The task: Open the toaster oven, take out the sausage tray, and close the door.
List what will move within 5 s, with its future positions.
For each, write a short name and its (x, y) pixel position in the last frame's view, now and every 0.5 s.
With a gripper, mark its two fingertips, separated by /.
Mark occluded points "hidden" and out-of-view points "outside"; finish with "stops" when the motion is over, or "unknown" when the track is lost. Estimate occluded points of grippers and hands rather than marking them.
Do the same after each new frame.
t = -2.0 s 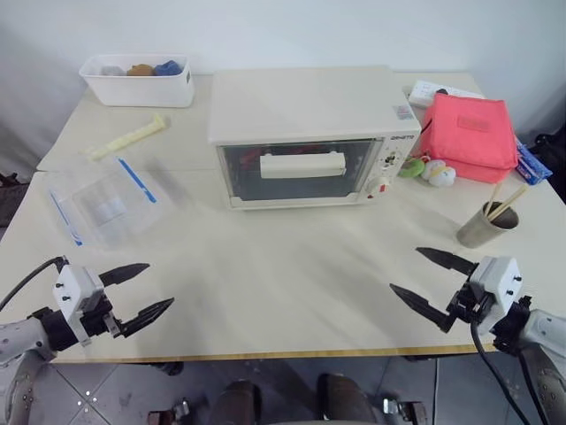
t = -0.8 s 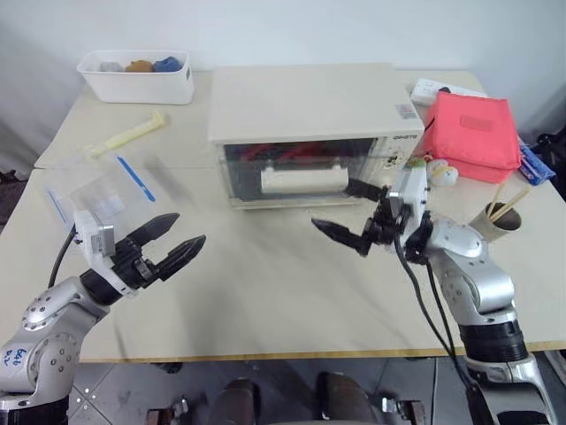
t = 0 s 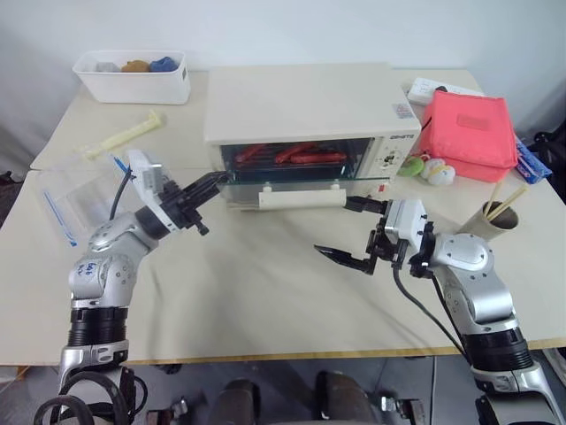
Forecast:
glass toaster oven door with white handle: (300, 194) (303, 225) (303, 236) (298, 238) (295, 239) (294, 239) (291, 238) (288, 237) (287, 236) (291, 234) (294, 234)
metal baking tray: (291, 149) (297, 148) (298, 148) (290, 147) (285, 147) (284, 147) (281, 146) (280, 155) (280, 179) (292, 197) (286, 211)
red sausage: (251, 154) (259, 150) (260, 150) (251, 150) (246, 150) (245, 150) (241, 149) (242, 158) (247, 182) (253, 205) (249, 221)
red sausage: (295, 151) (301, 150) (302, 150) (294, 149) (290, 149) (288, 149) (285, 147) (285, 158) (288, 185) (300, 204) (297, 215)
red sausage: (318, 158) (323, 157) (324, 157) (317, 156) (313, 155) (311, 155) (309, 154) (311, 165) (316, 194) (331, 210) (329, 219)
left gripper: (227, 173)/(230, 177) (246, 215)/(248, 218) (247, 237)/(248, 240) (208, 229)/(227, 248) (192, 222)/(221, 247) (195, 220)/(225, 243) (207, 178)/(235, 204) (217, 158)/(241, 181) (220, 160)/(243, 182) (221, 174)/(238, 191) (221, 213)/(218, 219)
right gripper: (331, 200)/(314, 246) (397, 238)/(371, 276) (360, 189)/(333, 231) (309, 160)/(302, 180) (287, 153)/(289, 160) (283, 158)/(284, 162) (281, 156)/(282, 161) (281, 168)/(282, 173) (282, 198)/(284, 204) (296, 219)/(299, 225) (295, 232)/(298, 237)

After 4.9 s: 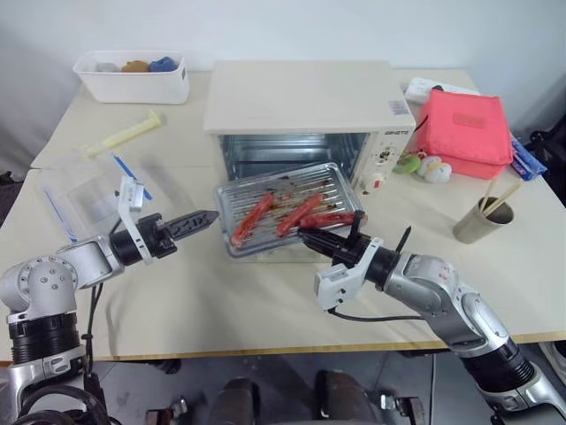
glass toaster oven door with white handle: (294, 234) (294, 234) (294, 234) (296, 234) (299, 234) (301, 234) (304, 186) (306, 167) (306, 167) (312, 167) (315, 167)
metal baking tray: (289, 209) (273, 217) (272, 227) (228, 236) (184, 244) (141, 250) (148, 251) (184, 253) (261, 266) (314, 272) (328, 271)
red sausage: (252, 219) (239, 231) (237, 245) (204, 263) (170, 280) (138, 291) (141, 293) (166, 292) (219, 287) (272, 279) (298, 278)
red sausage: (299, 214) (288, 220) (286, 230) (236, 239) (187, 249) (140, 254) (148, 255) (181, 255) (248, 263) (303, 269) (322, 270)
red sausage: (331, 219) (321, 222) (320, 230) (271, 230) (222, 230) (173, 228) (183, 232) (222, 243) (288, 274) (334, 292) (352, 293)
left gripper: (218, 213)/(215, 219) (233, 213)/(231, 220) (229, 228)/(227, 233) (191, 249)/(191, 254) (154, 271)/(155, 275) (116, 286)/(119, 290) (122, 287)/(124, 292) (150, 279)/(154, 284) (214, 268)/(214, 274) (275, 260)/(272, 265) (287, 255)/(283, 261)
right gripper: (297, 230)/(300, 236) (287, 237)/(290, 243) (285, 248)/(290, 257) (313, 251)/(317, 258) (341, 254)/(343, 259) (358, 255)/(359, 259) (373, 174)/(374, 178) (392, 182)/(384, 198) (423, 252)/(405, 290) (442, 286)/(417, 327) (444, 293)/(418, 333)

